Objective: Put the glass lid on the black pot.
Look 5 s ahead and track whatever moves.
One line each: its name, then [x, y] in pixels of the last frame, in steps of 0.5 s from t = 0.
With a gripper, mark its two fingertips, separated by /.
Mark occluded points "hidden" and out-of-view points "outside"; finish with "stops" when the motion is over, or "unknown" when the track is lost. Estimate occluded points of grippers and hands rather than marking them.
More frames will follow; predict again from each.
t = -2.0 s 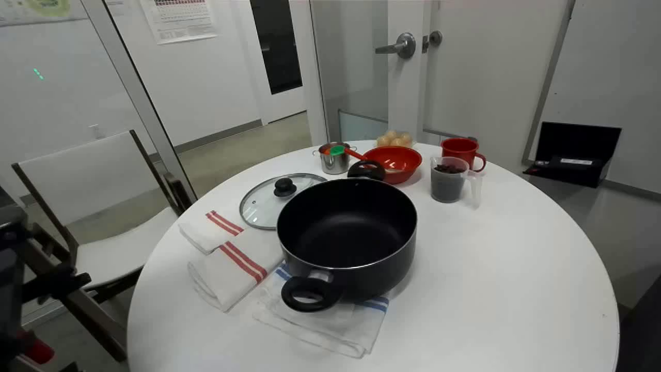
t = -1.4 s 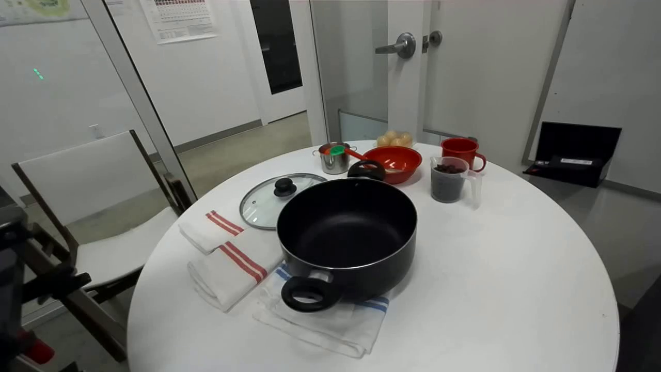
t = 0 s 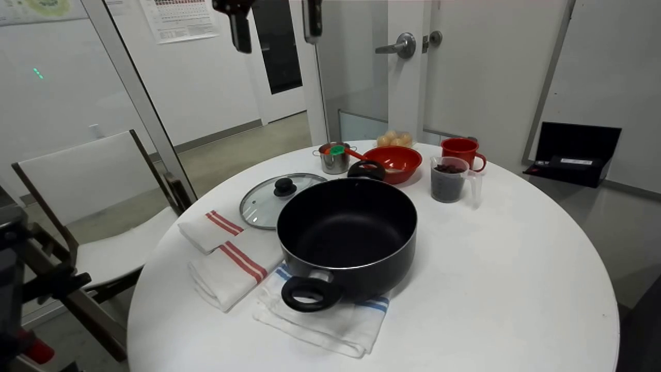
gripper: [314, 44]/[252, 55] [341, 91]/[291, 98] [327, 119]/[284, 124] [301, 142]/[262, 146] [288, 163]/[250, 168] [279, 173]/[243, 179] [281, 181]/[249, 190] [288, 178]/[258, 188] [291, 180]/[262, 190] [292, 183]/[267, 193] [291, 184]/[276, 190]

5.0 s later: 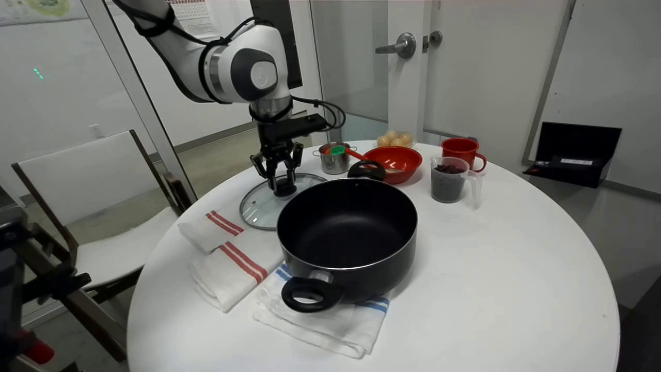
glass lid with black knob: [286, 200] [286, 198] [287, 188] [294, 175] [304, 161] [314, 149] [328, 141] [344, 141] [357, 141] [361, 155] [358, 171]
gripper: [291, 184]/[276, 190] [290, 182]/[275, 188] [289, 171]/[275, 177] [296, 158]/[282, 165] [305, 143]/[291, 150] [315, 132]/[299, 139] [331, 121]/[313, 128] [352, 119]/[331, 125] [362, 120]/[340, 124] [369, 131]/[344, 133] [367, 147]/[340, 148]

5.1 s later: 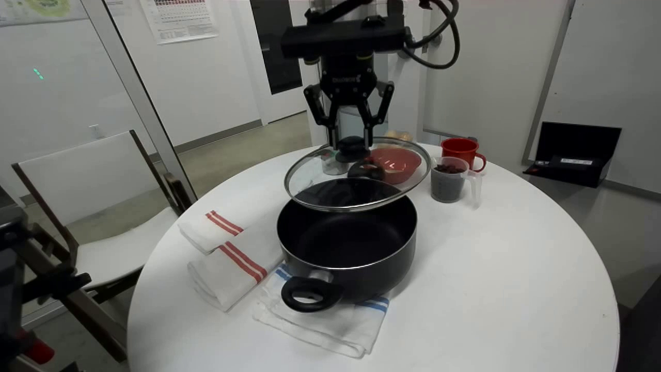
glass lid with black knob: [357, 174] [351, 185] [345, 197] [344, 204] [345, 208] [347, 212] [348, 215] [349, 216] [345, 220] stops
gripper: [366, 149]/[340, 149] [358, 165]/[332, 163] [355, 173]/[328, 170] [353, 183]/[327, 179] [354, 187]/[328, 184] [359, 189]/[333, 186] [359, 192]/[334, 188] [360, 193]/[334, 188] [356, 197]/[331, 193] stops

